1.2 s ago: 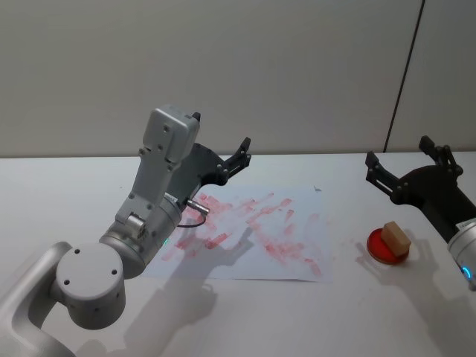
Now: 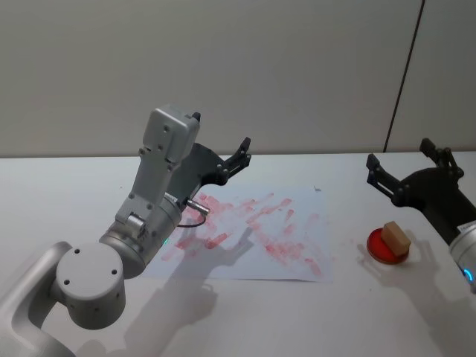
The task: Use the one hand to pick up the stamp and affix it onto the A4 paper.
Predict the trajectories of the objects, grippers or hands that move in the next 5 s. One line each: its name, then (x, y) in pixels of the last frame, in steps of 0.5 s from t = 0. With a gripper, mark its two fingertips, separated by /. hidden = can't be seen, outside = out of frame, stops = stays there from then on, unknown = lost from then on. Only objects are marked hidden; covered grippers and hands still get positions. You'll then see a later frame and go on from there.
wooden stamp: (396, 239) (395, 239) (395, 239) (395, 239) (395, 239) (395, 239) (395, 239) (390, 234) (353, 209) (311, 217) (296, 239)
robot's right gripper: (371, 162)/(421, 147) (397, 201)/(447, 188) (423, 241)/(474, 230) (411, 245)/(459, 232) (390, 243)/(435, 229) (374, 240)/(412, 228) (378, 236)/(396, 230) (379, 230)/(389, 227) (340, 199)/(349, 195) (298, 213)/(307, 208) (283, 242)/(291, 236)

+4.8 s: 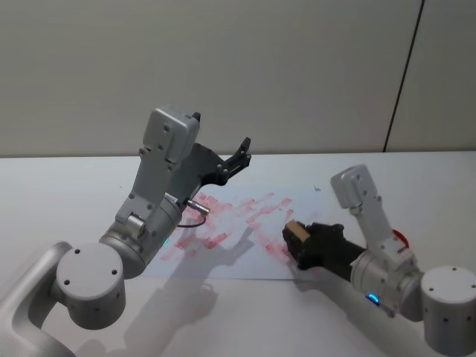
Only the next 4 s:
wooden stamp: (297, 236) (295, 243) (301, 245) (317, 222) (334, 199) (385, 206) (420, 220) (405, 227) (396, 231)
robot's right gripper: (286, 235)/(295, 229) (284, 243)/(292, 237) (291, 246)/(299, 240) (294, 249)/(302, 243) (314, 198)/(323, 193) (386, 195)/(396, 191) (409, 220)/(419, 216) (393, 226)/(402, 222) (379, 231)/(393, 225)

